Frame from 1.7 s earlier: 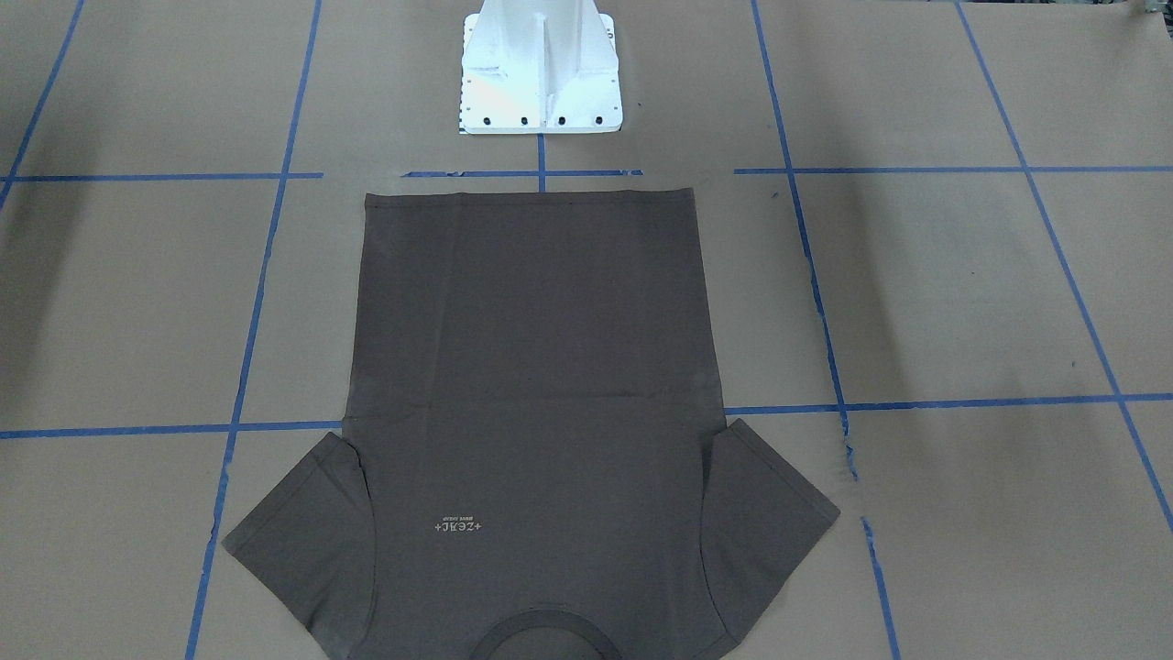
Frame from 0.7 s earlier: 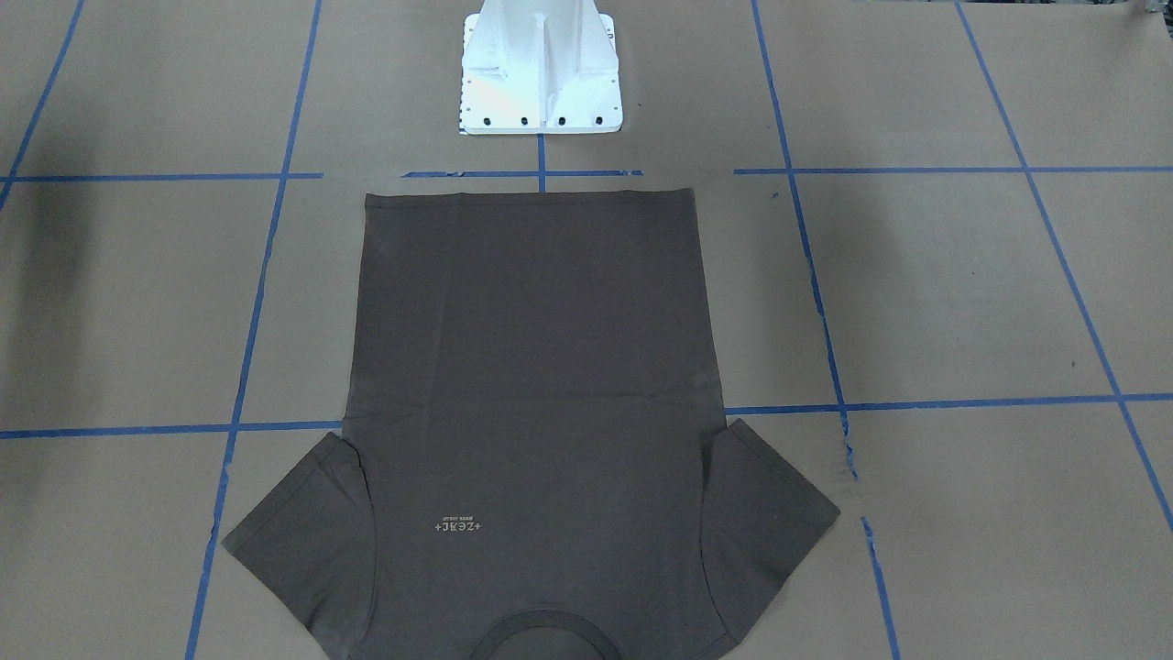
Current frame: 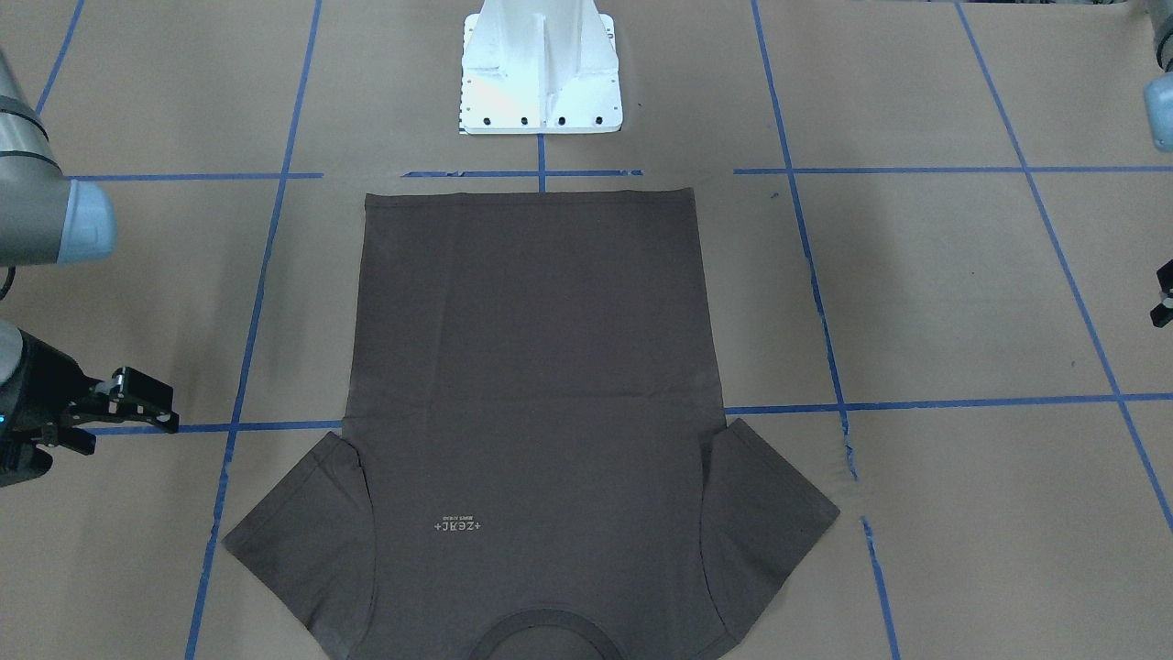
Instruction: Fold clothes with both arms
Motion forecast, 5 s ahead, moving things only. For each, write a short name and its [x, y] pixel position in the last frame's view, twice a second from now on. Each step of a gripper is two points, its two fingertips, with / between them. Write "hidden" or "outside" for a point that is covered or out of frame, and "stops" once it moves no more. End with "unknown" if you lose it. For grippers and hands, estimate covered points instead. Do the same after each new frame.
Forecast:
robot's left gripper: outside/[1158, 323] outside/[1122, 331] outside/[1120, 333] outside/[1120, 333] outside/[1121, 333] outside/[1121, 334] outside/[1121, 335] outside/[1124, 335] outside/[1133, 336] outside/[1133, 342] [1107, 390]/[1026, 374]
robot's right gripper: [171, 420]/[94, 440] [229, 512]/[152, 528] [266, 528]/[191, 543] [275, 535]/[200, 549] [271, 533]/[201, 545] [260, 538]/[227, 544] [260, 549]/[259, 549] [323, 559]/[322, 559] [430, 532]/[428, 532] [451, 524]/[419, 533] [443, 476]/[364, 491]

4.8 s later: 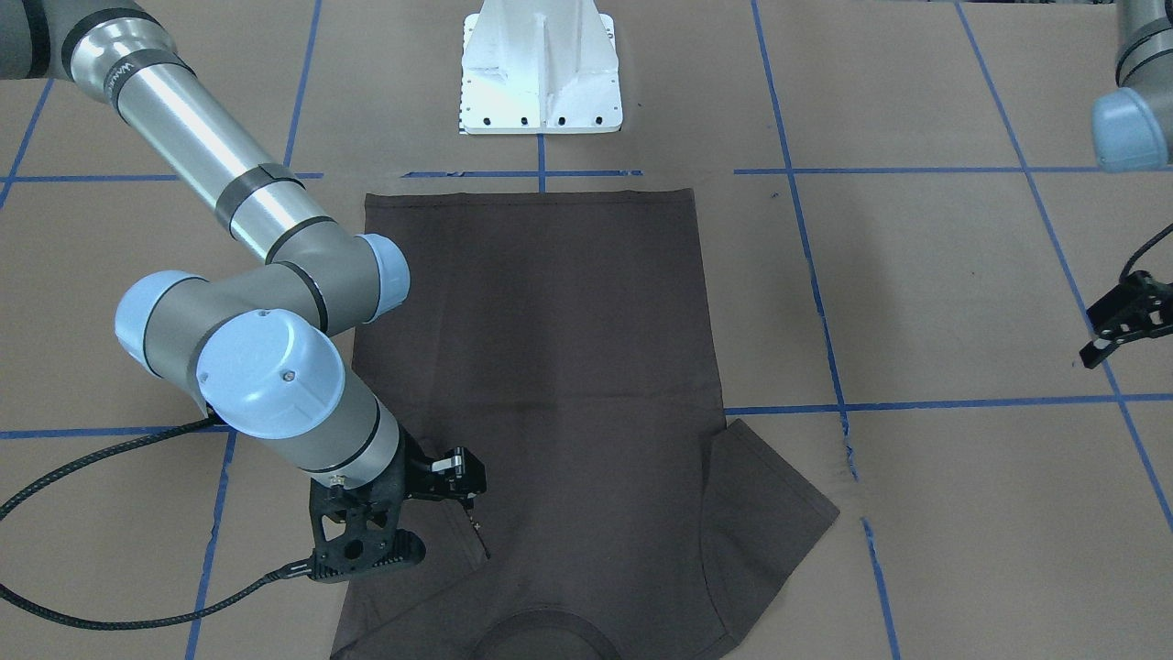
robot's left gripper: outside/[1090, 363] [990, 406]/[915, 396] [895, 469]/[825, 471] [875, 513]/[808, 519] [864, 516]/[799, 523] [855, 514]/[790, 520] [845, 519]/[794, 524] [818, 528]/[801, 529] [747, 547]/[745, 547] [655, 545]/[653, 546] [609, 518]/[606, 519]
robot's right gripper: [464, 505]/[396, 520] [380, 406]/[300, 412] [321, 326]/[240, 330] [329, 317]/[250, 327] [331, 317]/[252, 333] stops

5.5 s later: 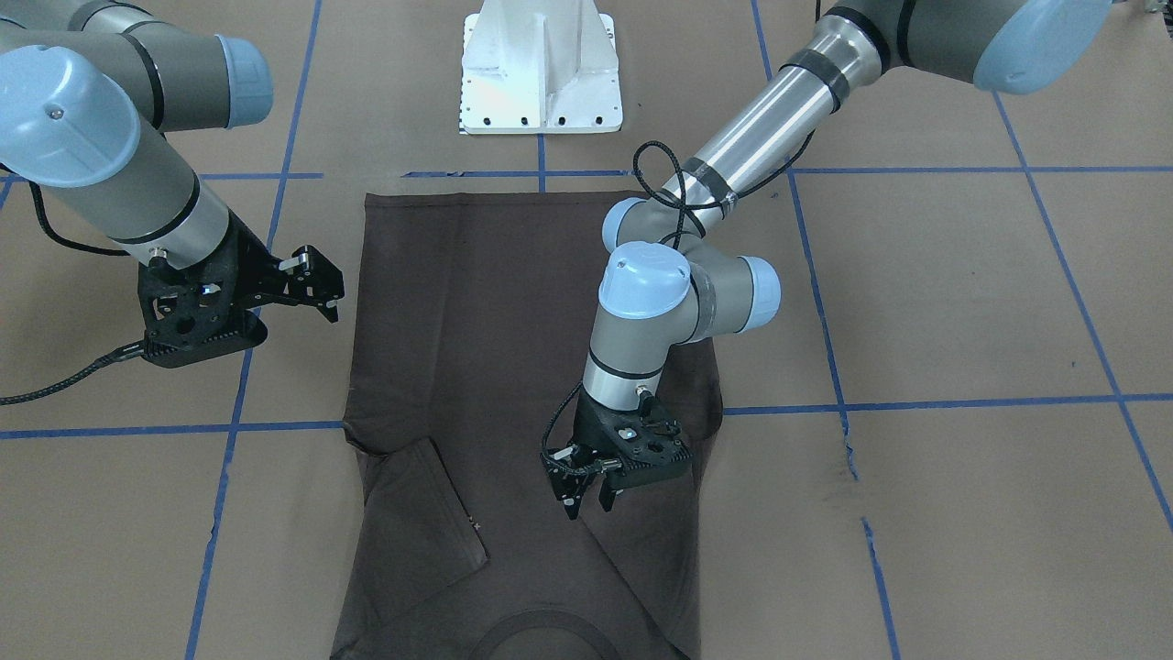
robot's left gripper: [598, 509]/[575, 514] [636, 487]/[568, 495] [732, 373]/[665, 370] [812, 260]/[746, 248] [812, 247]/[745, 234] [808, 247]/[742, 232] [809, 246]/[742, 232] [810, 247]/[743, 232] [810, 247]/[743, 233] [801, 241]/[737, 232] [729, 200]/[678, 207]
robot's right gripper: [332, 316]/[252, 338] [338, 305]/[258, 327] [365, 260]/[289, 272] [396, 220]/[335, 222] [396, 203]/[341, 201] [402, 199]/[347, 197] [405, 201]/[352, 199] [398, 204]/[364, 203] [382, 204]/[382, 204] [385, 200]/[384, 200] [382, 194]/[381, 194]

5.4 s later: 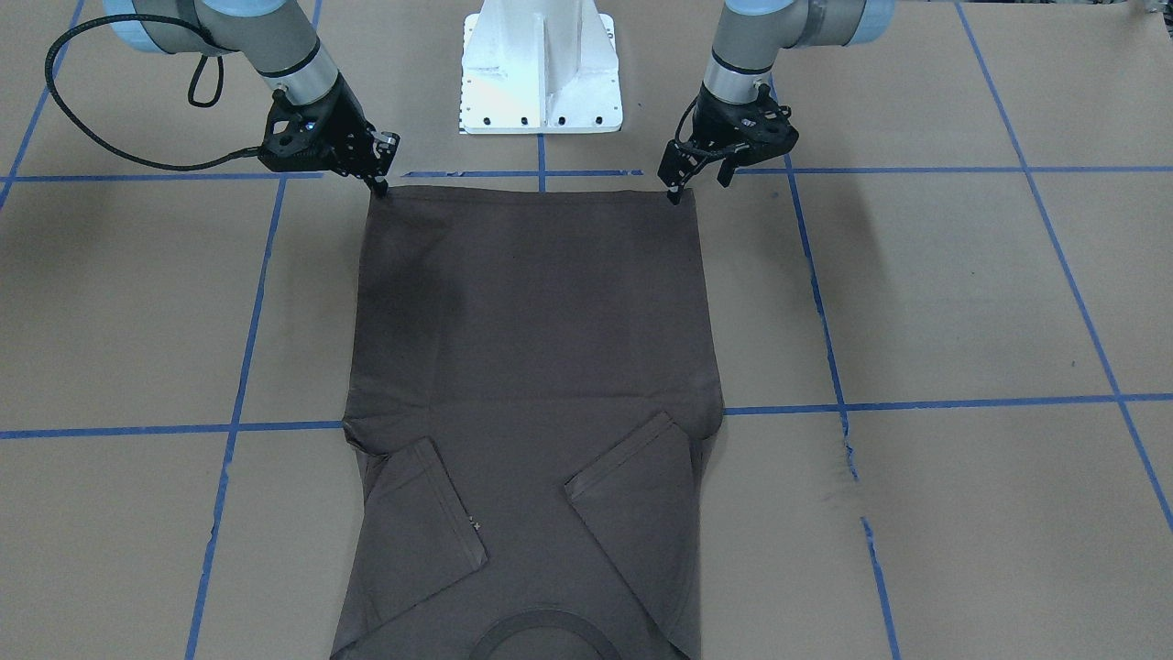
dark brown T-shirt: [530, 442] [530, 442] [530, 442] [532, 434] [539, 403] [547, 372] [554, 343] [555, 327] [557, 344] [560, 391] [563, 408]
robot's left gripper: [720, 187]/[673, 202] [710, 186]/[668, 202] [706, 190]/[671, 204] [694, 196]/[675, 203] [678, 197]/[676, 198] [692, 166]/[690, 166] [676, 74]/[675, 74] [688, 66]/[687, 66] [713, 144]/[711, 145] [746, 279]/[744, 279] [771, 388]/[770, 389]
robot's right gripper: [383, 193]/[382, 193] [394, 192]/[392, 192] [395, 193]/[394, 193] [394, 193]/[393, 193] [394, 193]/[393, 193] [397, 170]/[396, 170] [400, 88]/[399, 89] [391, 103]/[390, 104] [384, 215]/[383, 216] [373, 341]/[372, 341] [368, 449]/[367, 450]

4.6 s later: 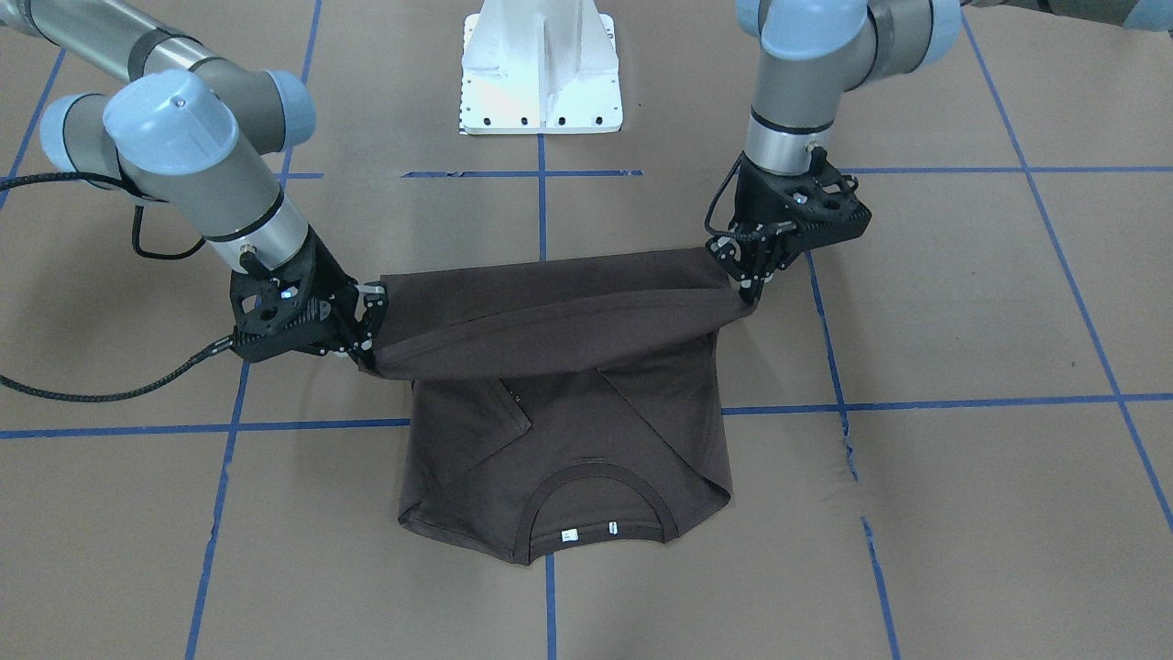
dark brown T-shirt: [561, 396] [563, 409] [564, 419] [563, 420] [564, 421] [565, 422] [565, 422] [565, 422] [565, 422] [555, 412] [493, 348]
robot's left gripper: [749, 294]/[747, 295] [775, 397]/[773, 397] [786, 431]/[784, 432] [774, 450]/[772, 451] [804, 453]/[764, 468] [805, 432]/[738, 457] [793, 404]/[725, 429] [790, 398]/[721, 423] [787, 395]/[718, 419] [784, 390]/[713, 413] [769, 378]/[699, 400]
robot's right gripper: [371, 355]/[370, 356] [368, 458]/[366, 458] [369, 495]/[367, 495] [378, 508]/[377, 509] [402, 502]/[364, 511] [436, 411]/[367, 423] [423, 343]/[361, 348] [425, 333]/[369, 336] [412, 335]/[386, 336] [395, 332]/[394, 332] [356, 245]/[355, 245]

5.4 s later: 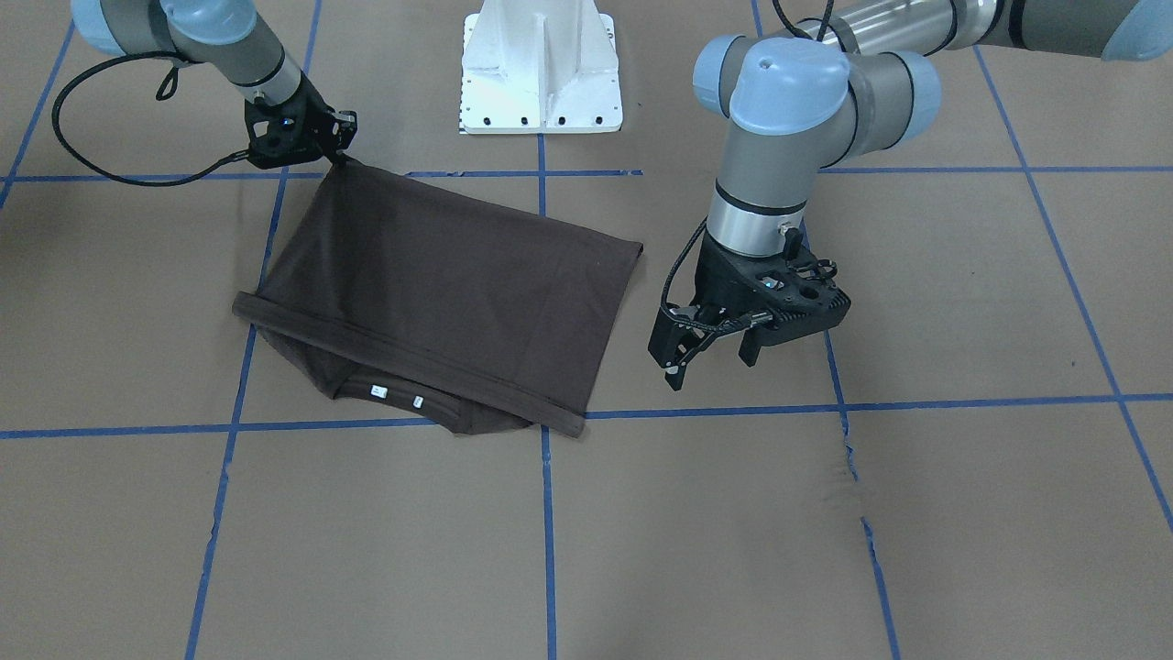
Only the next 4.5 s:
dark brown T-shirt: [445, 299] [440, 288] [434, 277] [433, 275] [433, 275] [433, 275] [433, 275] [436, 277] [470, 299] [505, 321]
robot's left gripper: [743, 364]/[675, 385] [714, 344]/[648, 363] [660, 256]/[608, 275] [622, 204]/[583, 223] [630, 221]/[592, 241] [631, 232]/[598, 250] [631, 238]/[602, 254] [621, 246]/[614, 251] [634, 268]/[633, 269] [687, 340]/[686, 340]
robot's right gripper: [341, 161]/[340, 161] [361, 123]/[341, 128] [387, 140]/[332, 155] [388, 154]/[329, 173] stops

